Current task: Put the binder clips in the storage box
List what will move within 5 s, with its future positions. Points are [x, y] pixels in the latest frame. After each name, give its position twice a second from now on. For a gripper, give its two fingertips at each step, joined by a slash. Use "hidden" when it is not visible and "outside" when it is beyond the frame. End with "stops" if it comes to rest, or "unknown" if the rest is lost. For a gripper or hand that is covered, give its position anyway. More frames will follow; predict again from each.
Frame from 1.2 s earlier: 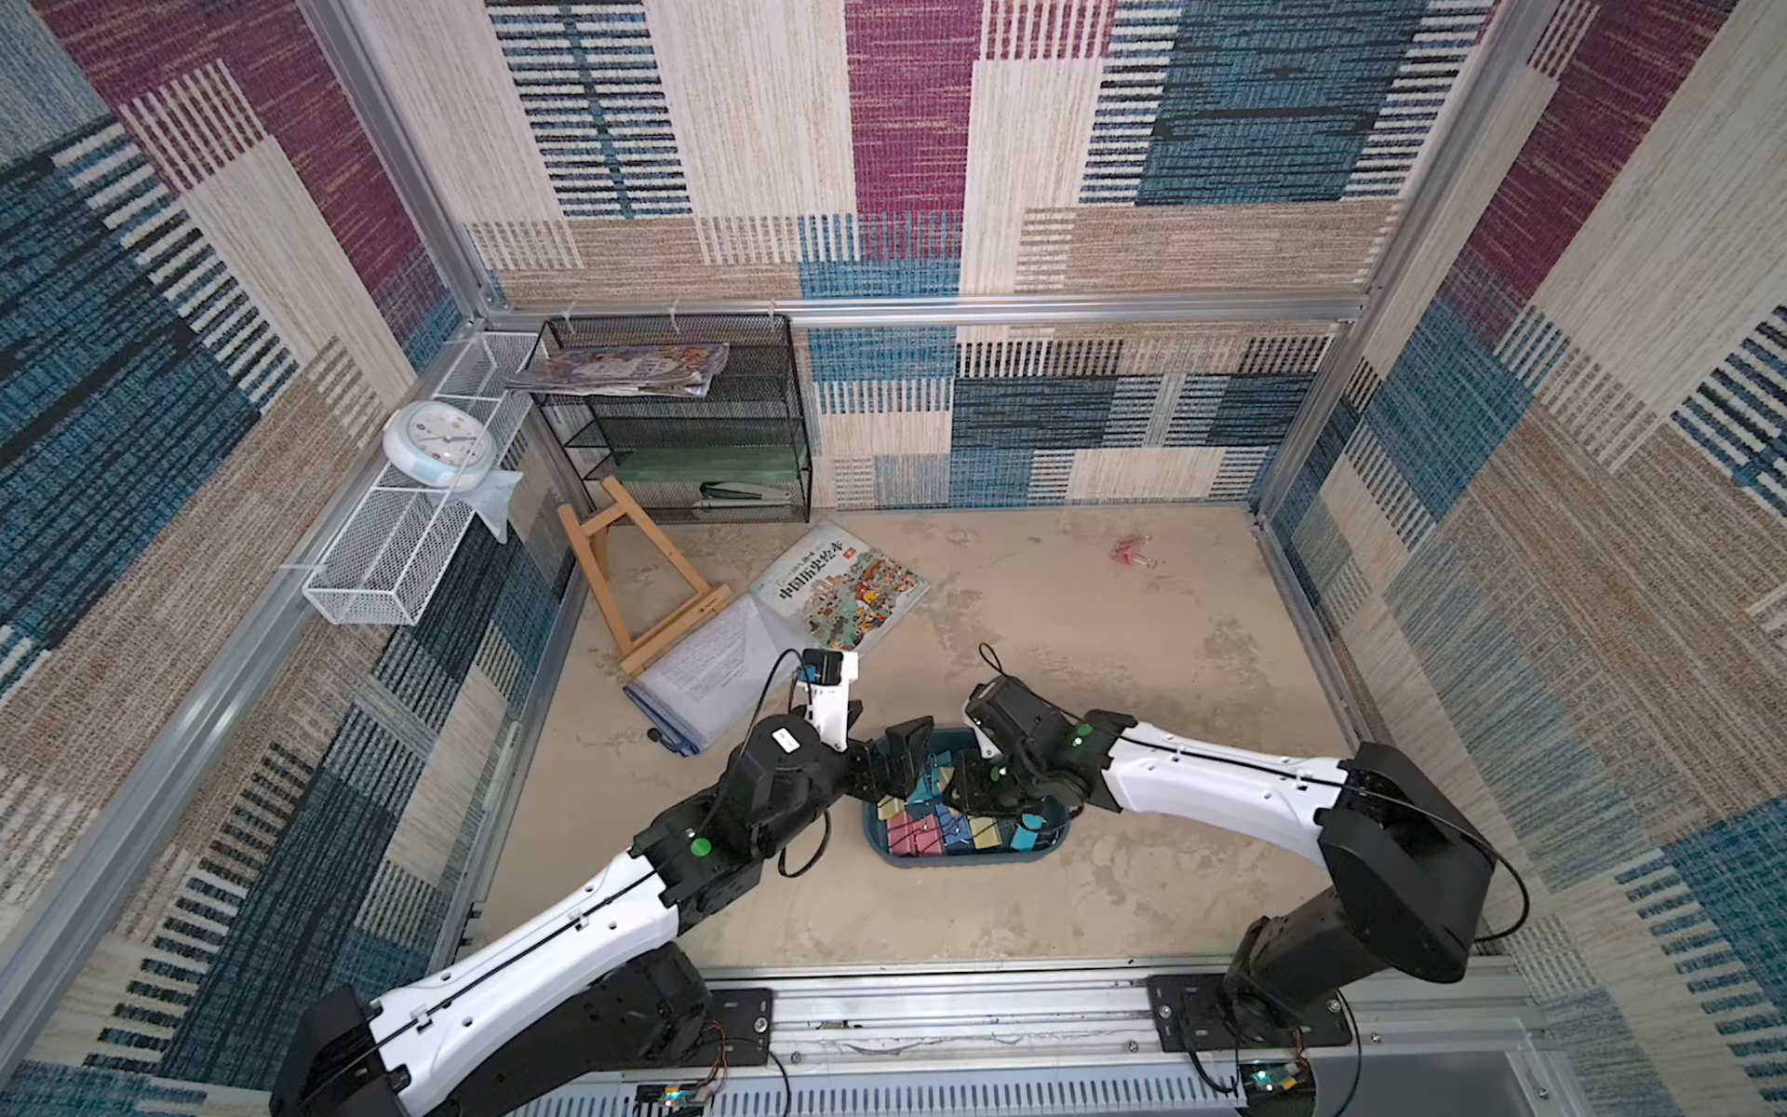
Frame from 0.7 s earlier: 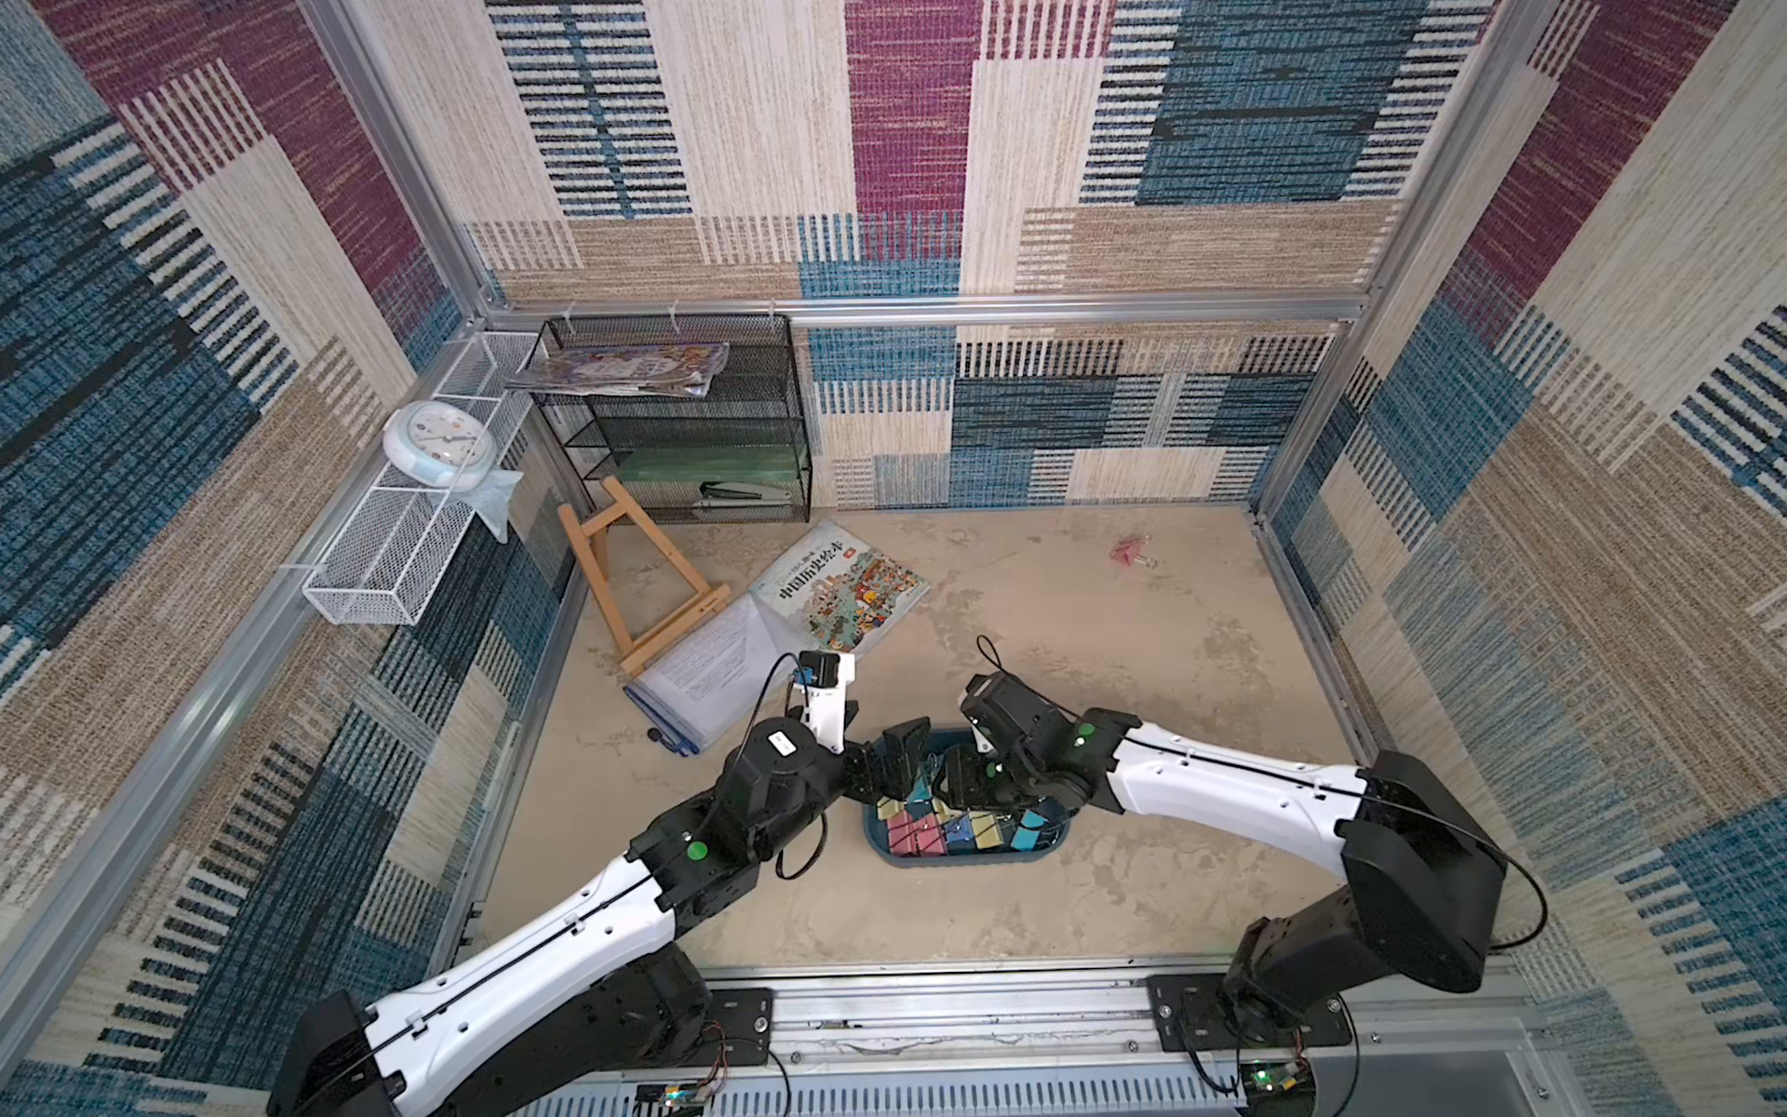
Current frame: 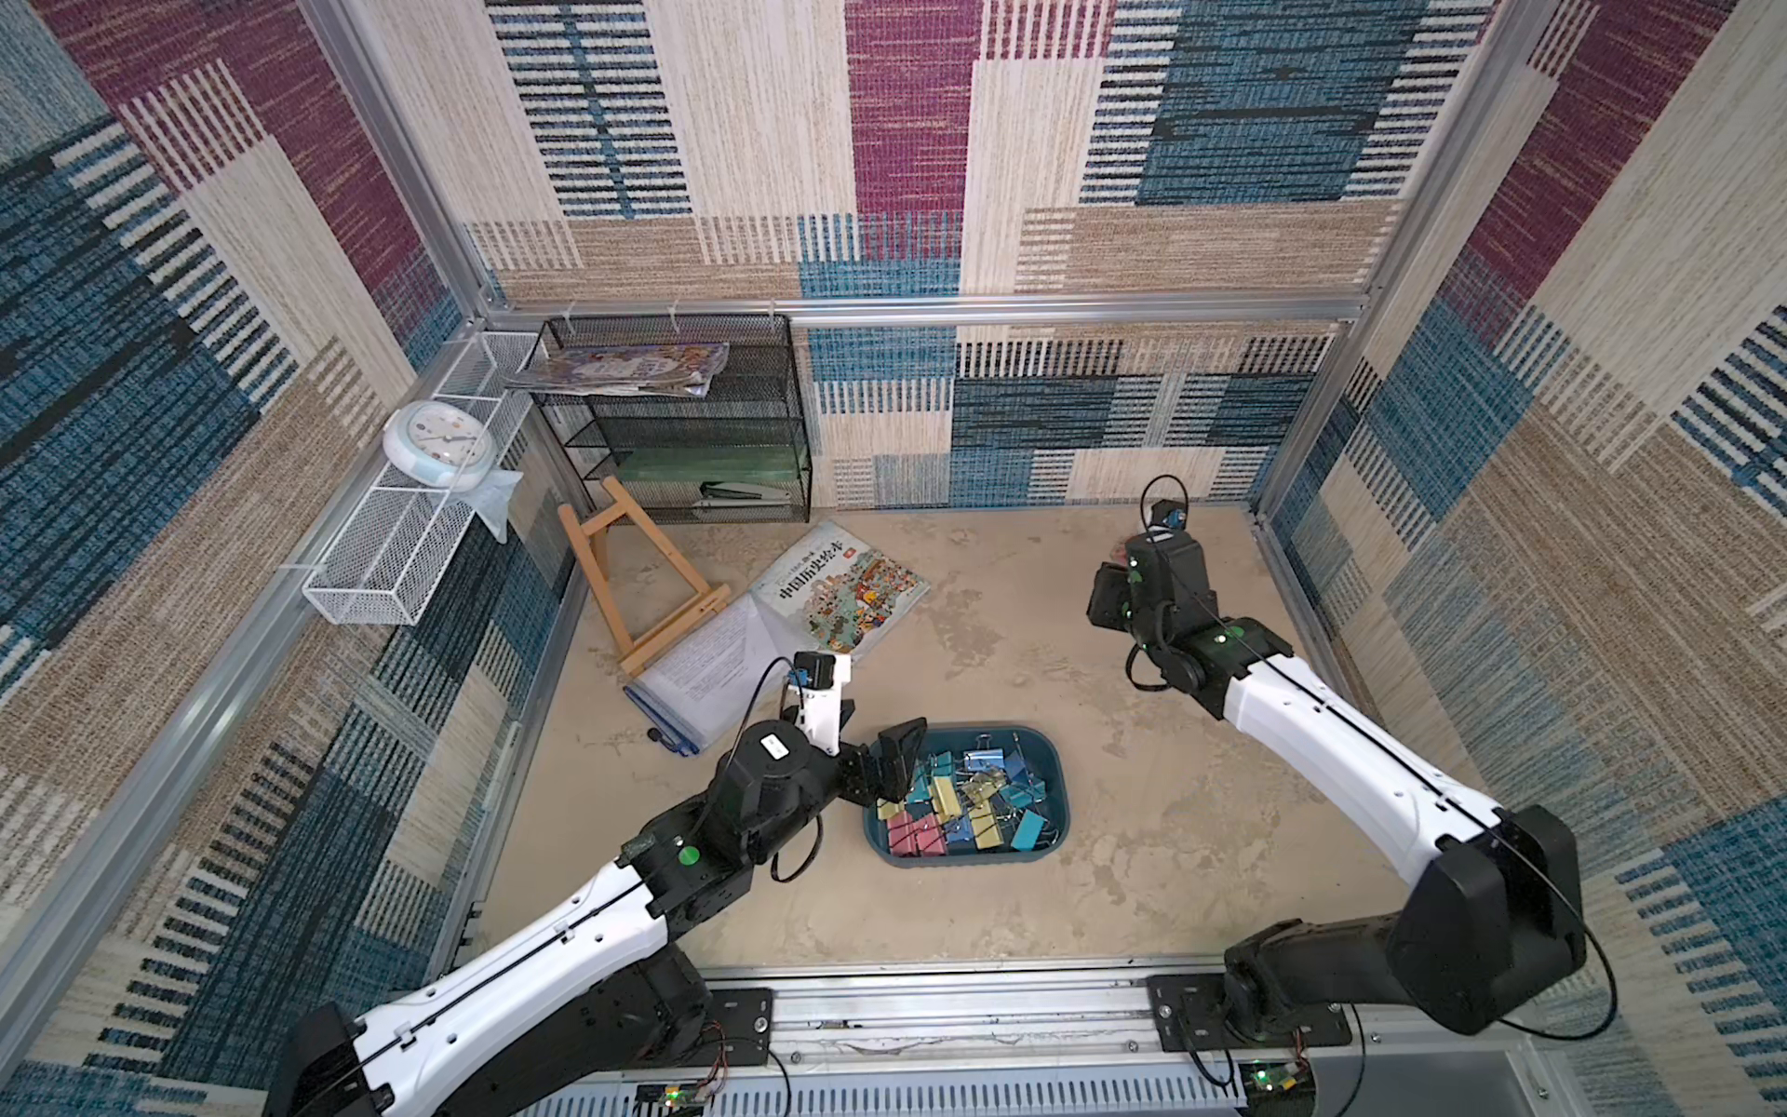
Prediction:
pink binder clip: hidden [1128, 550] [1128, 550] [1123, 551] [1108, 553] [988, 729] [924, 793] [919, 820] stops
robot's left gripper: [854, 704]/[923, 723] [856, 715]/[925, 736] [858, 709]/[929, 732] [871, 703]/[940, 728] [837, 704]/[909, 729] [811, 714]/[885, 736] [812, 720]/[885, 737] [814, 722]/[887, 738] [780, 715]/[859, 730] [711, 708]/[796, 723] [666, 715]/[746, 717]
robot's right gripper: [1100, 575]/[1139, 584] [1145, 522]/[1173, 538] [1137, 529]/[1146, 537] [1146, 523]/[1147, 524] [1129, 535]/[1131, 536] [1006, 704]/[1007, 704] [932, 765]/[934, 765] [917, 779]/[919, 779] [940, 735]/[985, 730] [1128, 679]/[1194, 686] [1218, 690]/[1283, 709]

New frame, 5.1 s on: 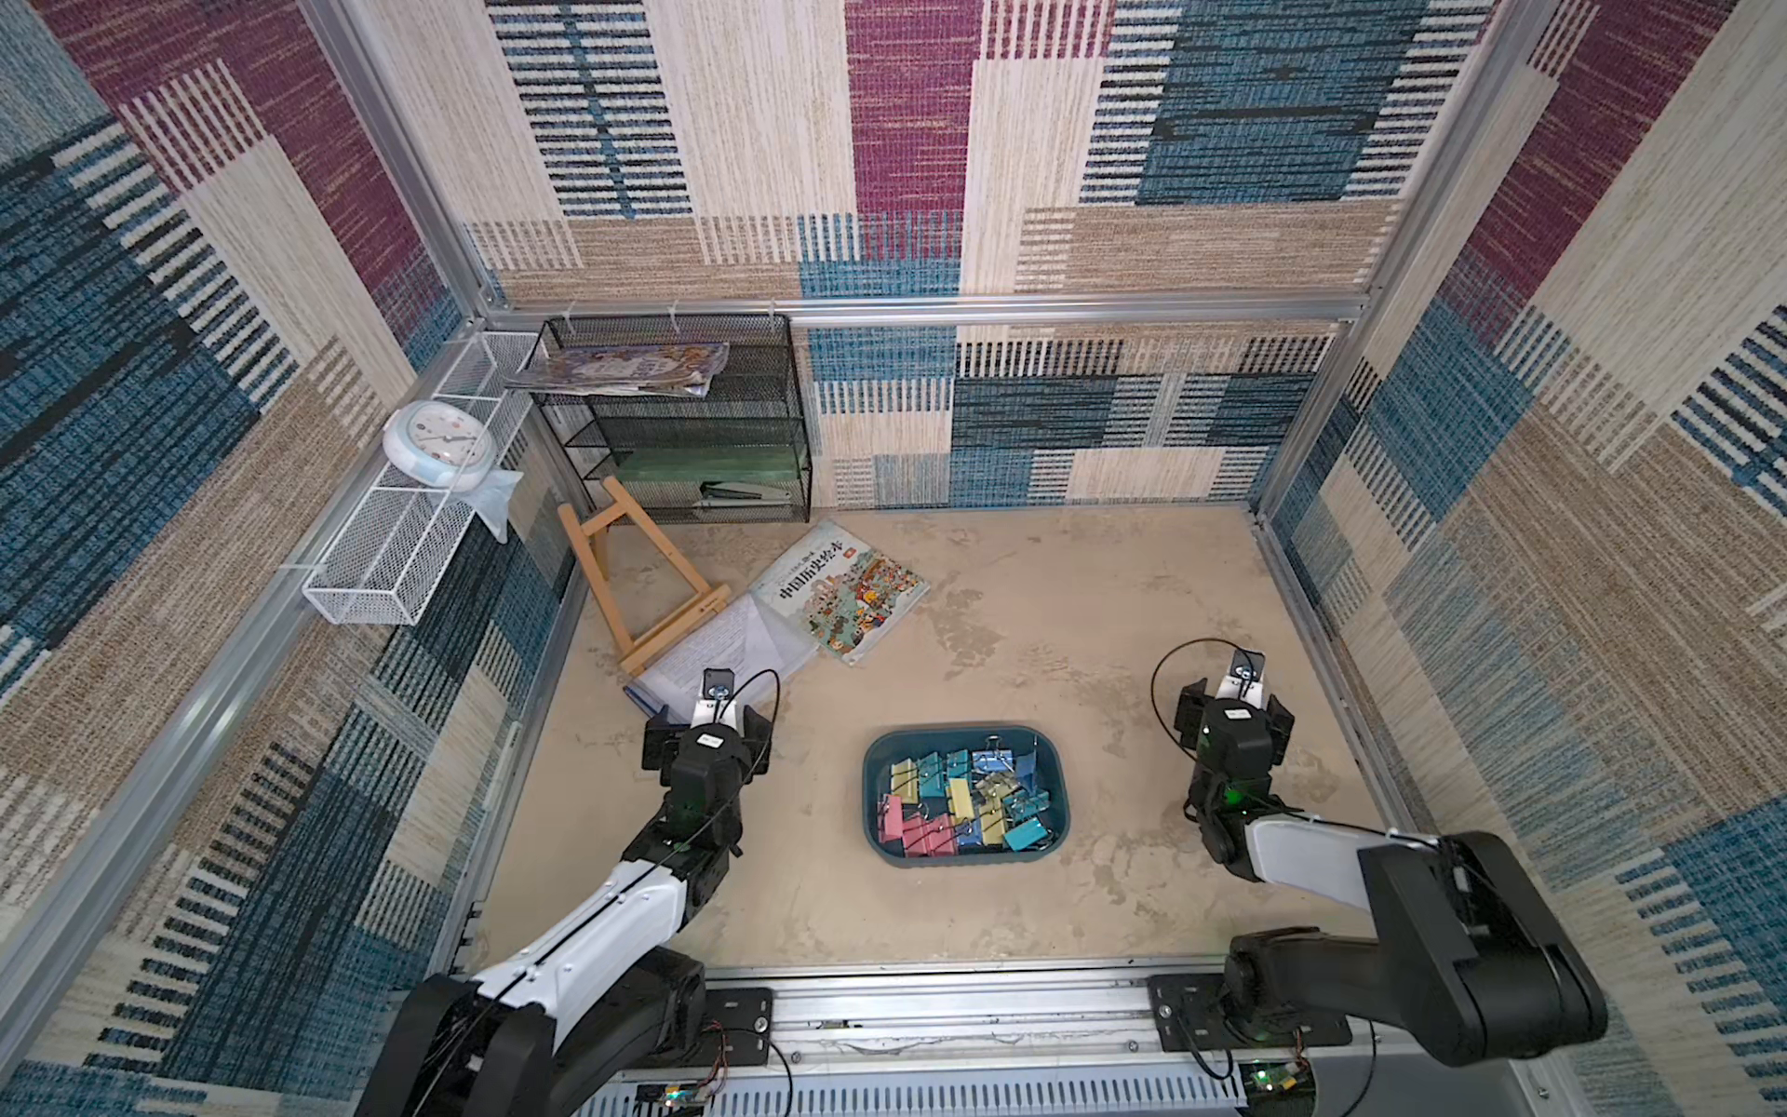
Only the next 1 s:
robot's left gripper: [667, 709]/[745, 710] [671, 676]/[743, 672] [669, 679]/[738, 671]
robot's right gripper: [1209, 683]/[1272, 699] [1187, 661]/[1253, 673] [1182, 652]/[1253, 663]

